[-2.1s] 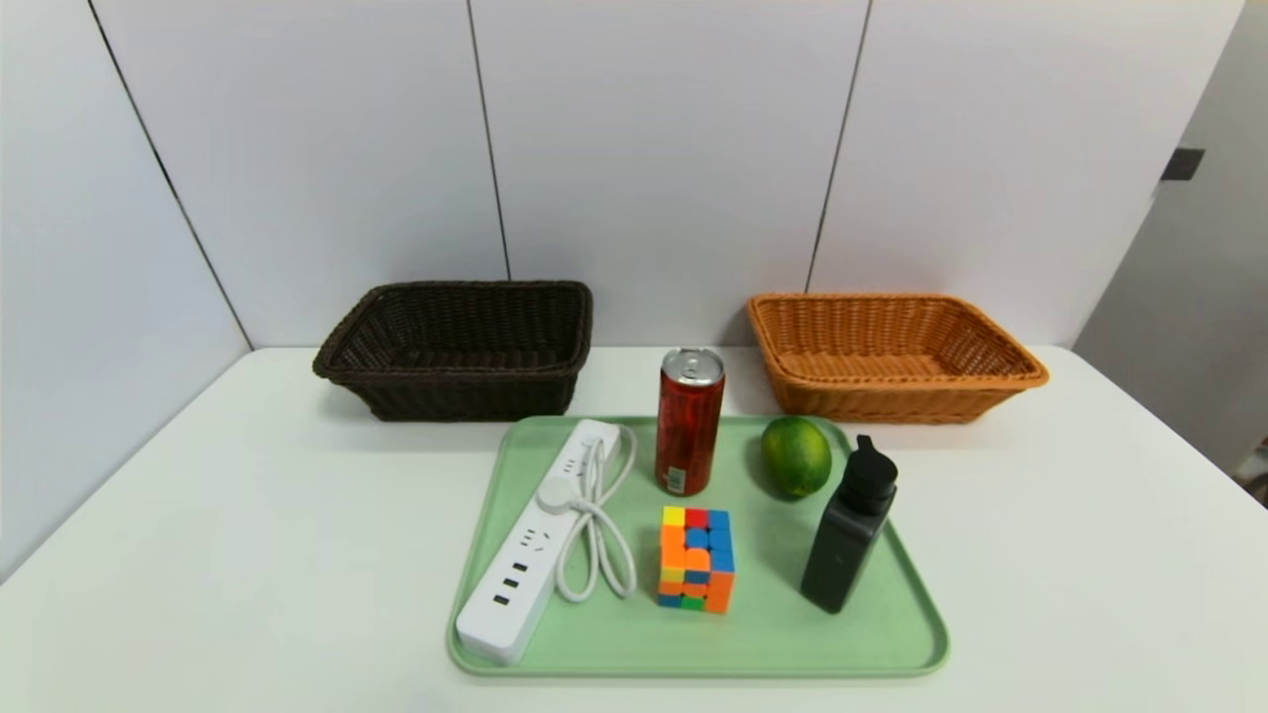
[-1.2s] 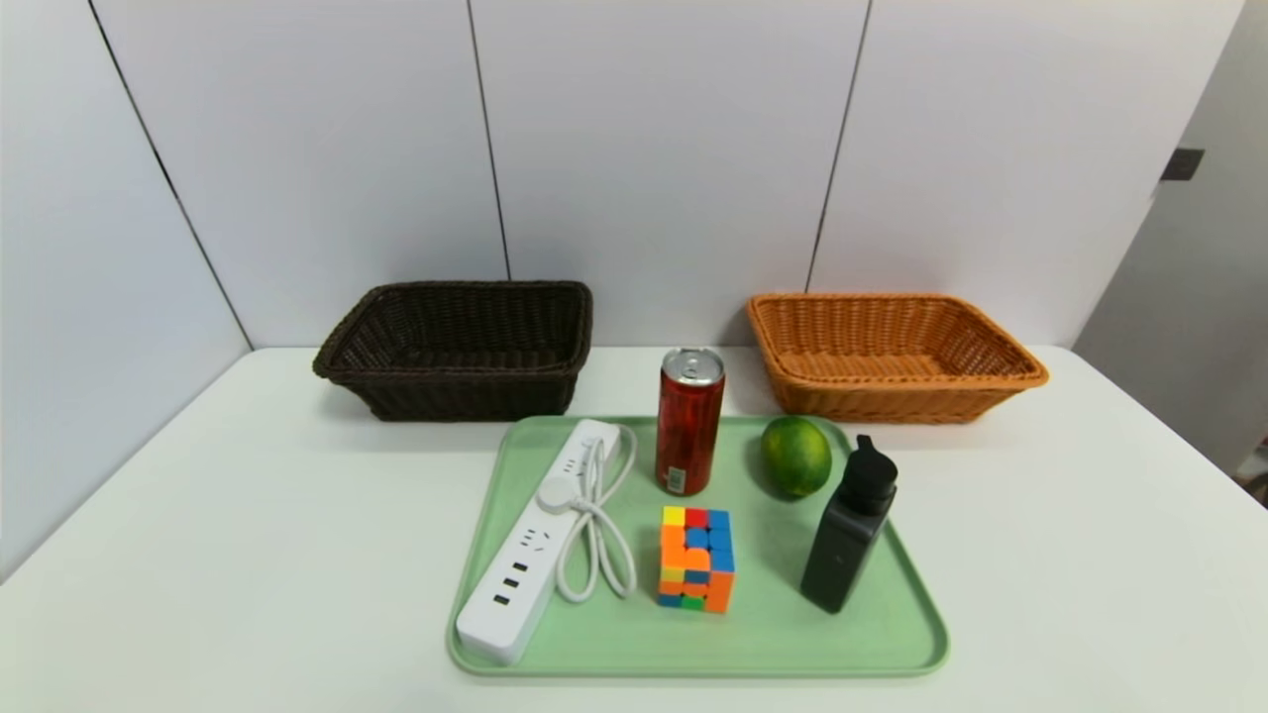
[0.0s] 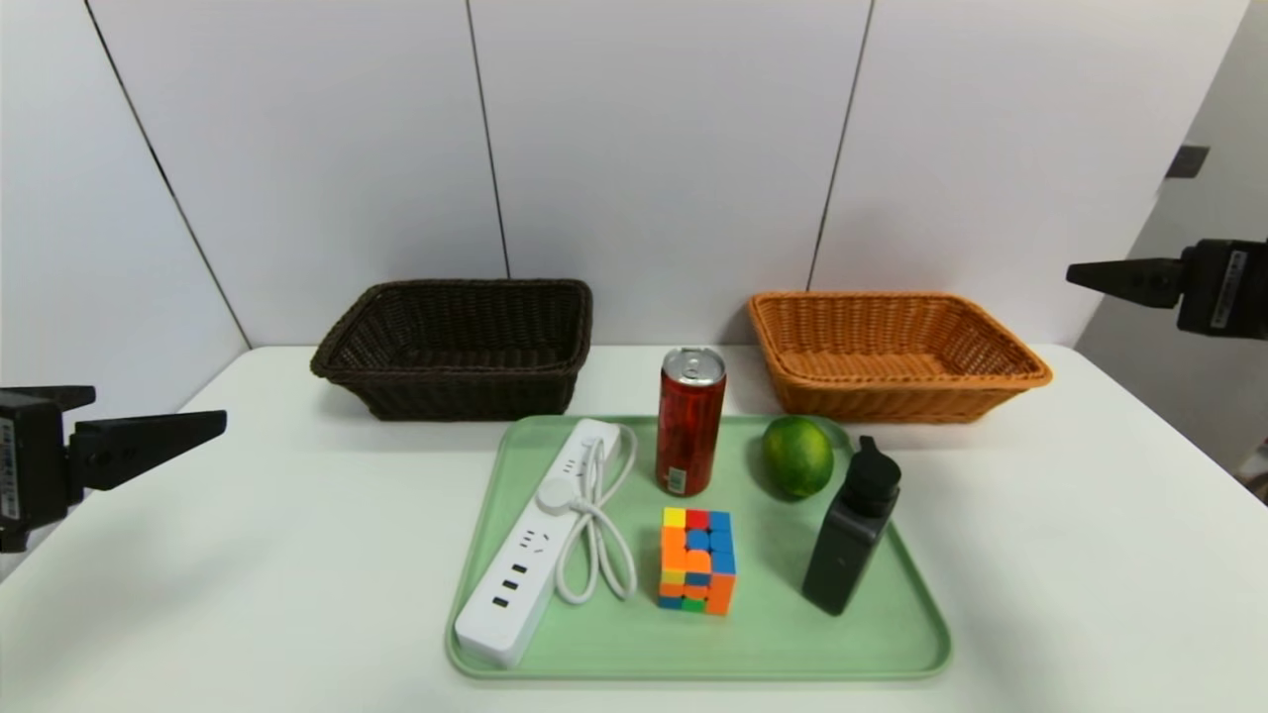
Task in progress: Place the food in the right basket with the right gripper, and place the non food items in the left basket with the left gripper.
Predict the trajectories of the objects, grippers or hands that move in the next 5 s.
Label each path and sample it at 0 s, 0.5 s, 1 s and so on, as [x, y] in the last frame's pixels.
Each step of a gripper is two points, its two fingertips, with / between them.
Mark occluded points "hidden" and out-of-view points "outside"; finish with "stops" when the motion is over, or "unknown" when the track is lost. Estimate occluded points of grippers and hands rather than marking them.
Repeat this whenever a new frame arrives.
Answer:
black pump bottle: [848, 529] [848, 529] [848, 529] [848, 529] [848, 529] [848, 529] [848, 529] [848, 529] [848, 529] [848, 525] [844, 477]
robot's left gripper: [77, 397]/[211, 413] [277, 406]/[390, 406] [484, 416]/[601, 446] [632, 468]/[759, 535] [732, 505]/[868, 598] [780, 529]/[918, 621] [802, 533]/[936, 620] [806, 510]/[934, 584] [804, 487]/[922, 547] [798, 484]/[908, 540] [826, 498]/[869, 520]
robot's right gripper: [1109, 263]/[1234, 270] [1043, 267]/[1153, 264] [1033, 276]/[1141, 274] [1041, 275]/[1150, 273] [1053, 283]/[1164, 281] [1067, 281]/[1181, 280] [1072, 289]/[1187, 287] [1076, 304]/[1192, 301] [1079, 307]/[1195, 303] [1077, 316]/[1192, 312] [1069, 327]/[1184, 321]

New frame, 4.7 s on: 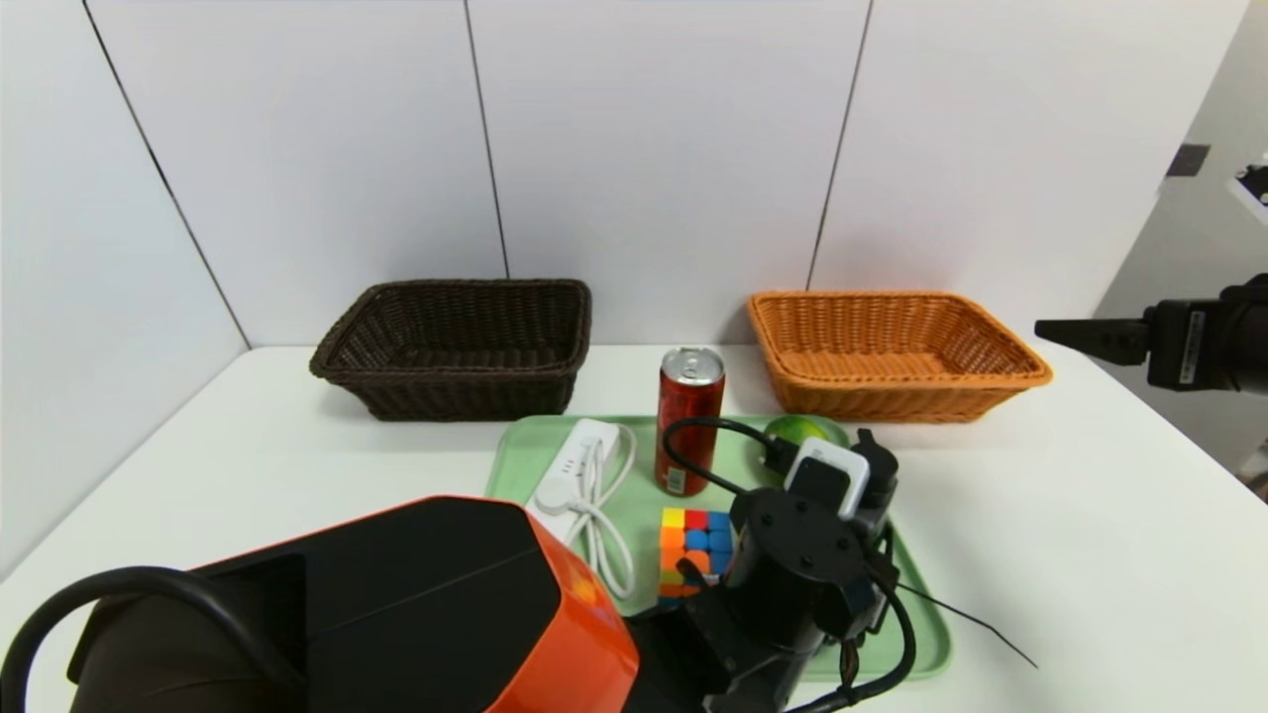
black pump bottle: [848, 523] [840, 438] [832, 352] [662, 227] [462, 195] [417, 267] [405, 310] [408, 325] [408, 325] [408, 325] hidden
robot's left gripper: [812, 492]/[884, 528] [832, 491]/[871, 510] [856, 441]/[905, 463] [631, 210]/[675, 213] [446, 218]/[475, 216] [410, 285]/[435, 284] [406, 318]/[429, 317] [397, 323]/[437, 321] [384, 269]/[448, 266] [410, 217]/[505, 209] [406, 343]/[523, 338]
robot's right gripper: [1072, 320]/[1187, 315] [1069, 332]/[1184, 326] [1069, 339]/[1184, 333] [1068, 335]/[1183, 330] [1066, 324]/[1179, 319] [1063, 325]/[1177, 320] [1055, 329]/[1167, 324] [1054, 331]/[1166, 326] [1056, 333]/[1168, 328] [1058, 338]/[1172, 335] [1066, 261]/[1174, 283]

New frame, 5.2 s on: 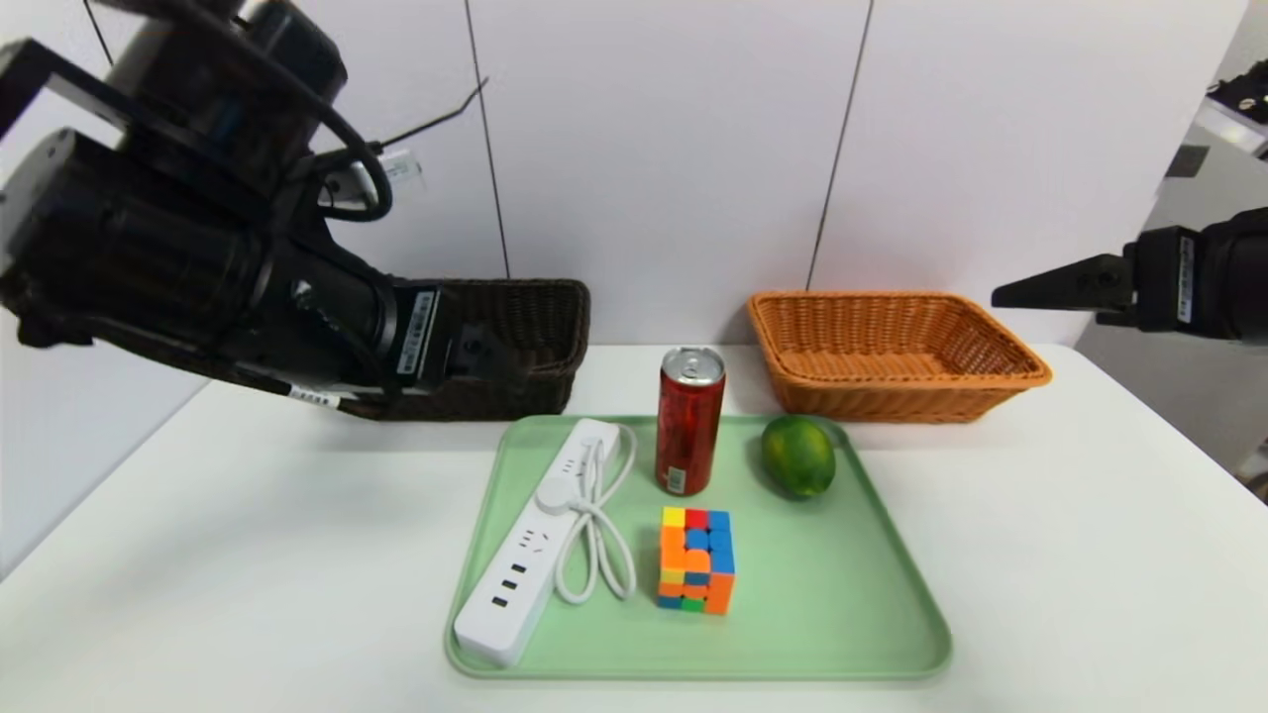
robot's left gripper: [403, 372]/[519, 375] [369, 415]/[494, 433] [330, 440]/[457, 459] [275, 460]/[411, 474] [269, 446]/[407, 456] stops
robot's right gripper: [1028, 287]/[1138, 303] [891, 395]/[1012, 380] [781, 445]/[889, 402] [705, 448]/[807, 406] [678, 433]/[774, 398] [673, 420]/[766, 390] [658, 417]/[747, 389] [656, 402]/[741, 379] [647, 399]/[731, 376] [647, 391]/[731, 369] [668, 385]/[715, 373]

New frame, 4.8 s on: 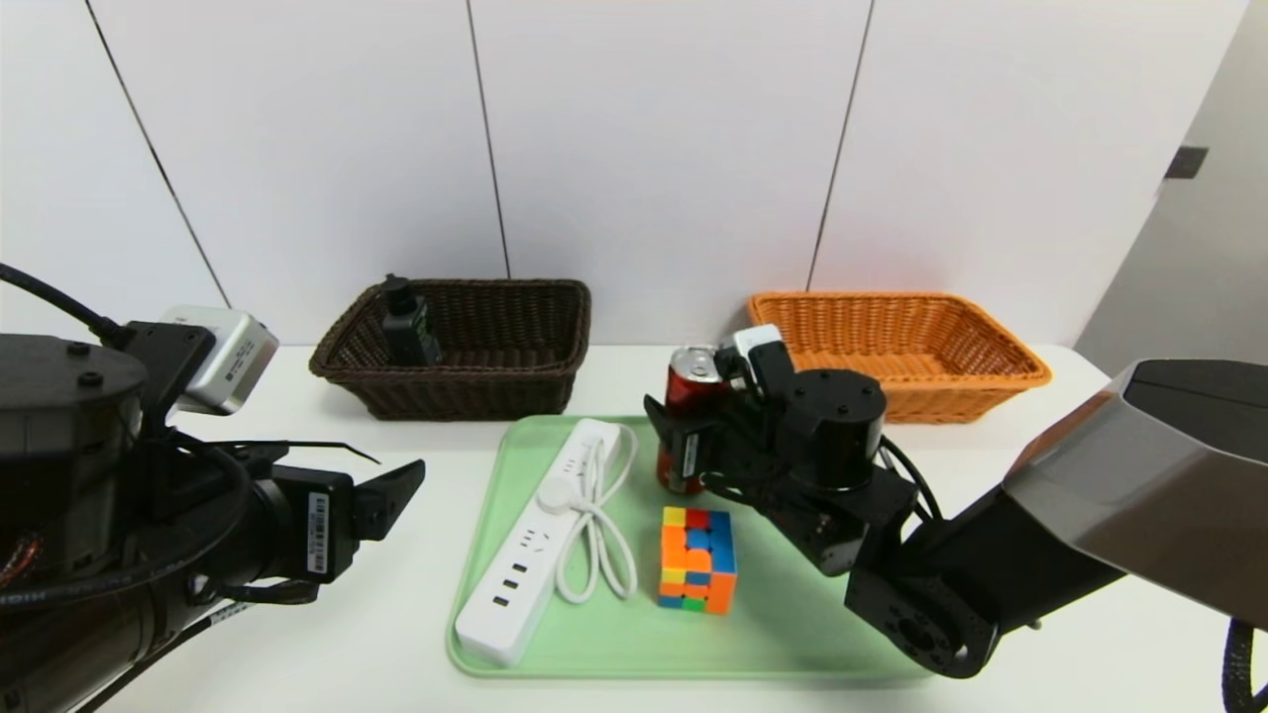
red soda can: [691, 420] [695, 416] [732, 315] [771, 208] [876, 159] [904, 225] [899, 255] [888, 269] [876, 281] [868, 296] [864, 311]
robot's left gripper: [280, 447]/[414, 463] [279, 446]/[414, 462] [279, 448]/[414, 465] [286, 445]/[419, 463] [290, 445]/[422, 463] [297, 450]/[427, 469] [296, 450]/[426, 469] [295, 449]/[426, 469] [297, 450]/[427, 469] [303, 452]/[432, 473] [313, 455]/[440, 476]
robot's right gripper: [660, 386]/[722, 370] [669, 383]/[715, 371] [668, 348]/[718, 337] [712, 185]/[769, 183] [861, 101]/[917, 108] [888, 187]/[938, 196] [882, 221]/[930, 228] [875, 228]/[921, 233] [861, 241]/[906, 243] [848, 267]/[891, 268] [849, 278]/[892, 279]

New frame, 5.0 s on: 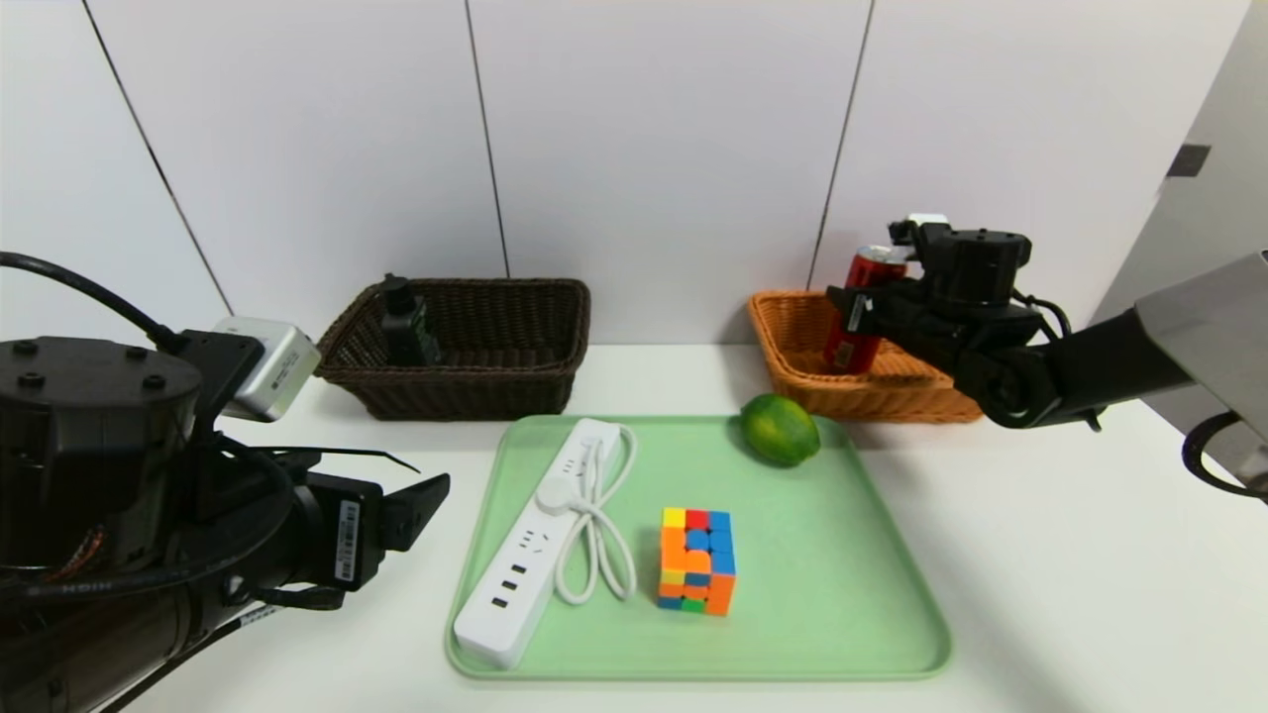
robot's right gripper: [849, 278]/[892, 279] [845, 283]/[891, 282] [842, 267]/[907, 266] [863, 215]/[947, 208] [876, 149]/[982, 149] [869, 258]/[989, 268] [842, 336]/[958, 346] [807, 398]/[920, 395] [760, 421]/[865, 418] [753, 427]/[851, 421] [748, 422]/[841, 417]

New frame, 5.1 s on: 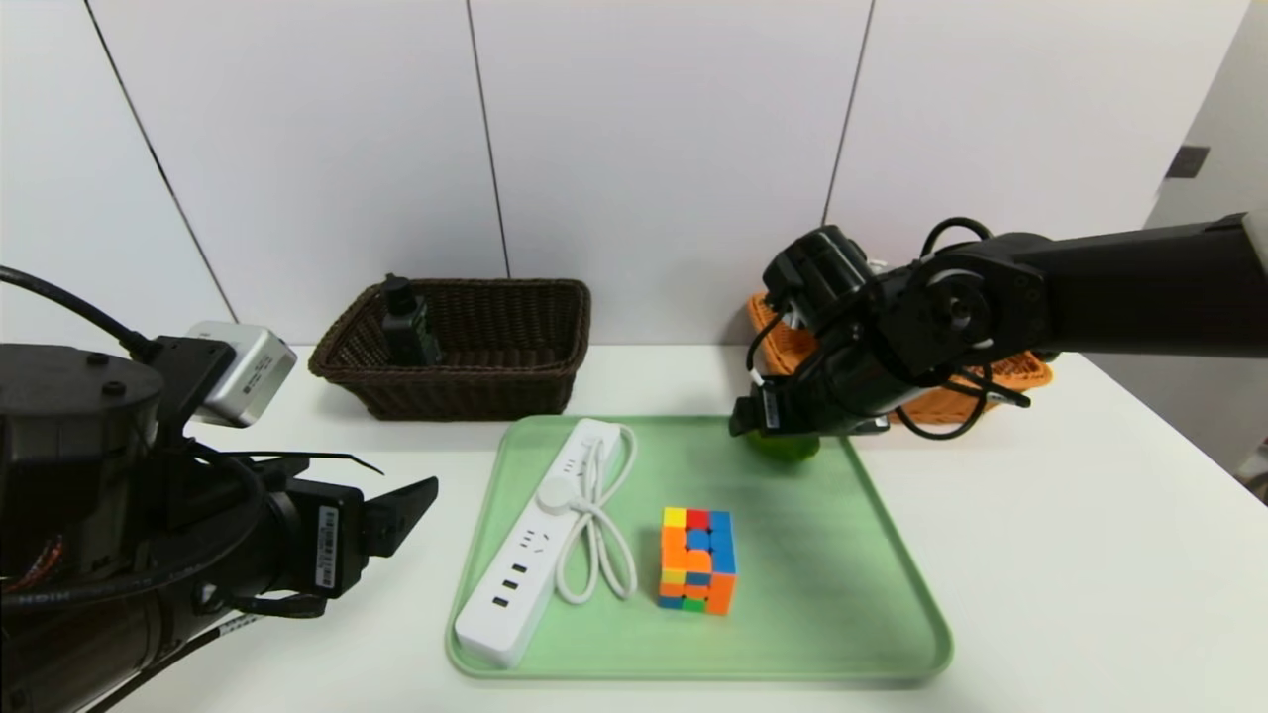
green lime: [779, 430] [779, 430] [779, 430] [777, 431] [762, 423] [768, 370] [878, 230] [988, 218] [997, 252] [970, 286] [965, 303]
robot's left gripper: [301, 461]/[428, 480] [300, 460]/[426, 478] [305, 457]/[430, 476] [304, 458]/[429, 476] [295, 457]/[422, 473] [285, 445]/[414, 461] [286, 437]/[414, 453] [280, 429]/[409, 443] [278, 432]/[408, 446] [276, 440]/[405, 454] [276, 445]/[403, 458]
robot's right gripper: [746, 419]/[837, 413] [746, 419]/[833, 414] [740, 418]/[826, 413] [752, 416]/[810, 413] [738, 415]/[789, 411] [730, 368]/[787, 364] [842, 211]/[907, 221] [981, 175]/[1047, 192] [988, 230]/[1050, 249] [953, 259]/[1006, 279] [955, 274]/[1004, 297]

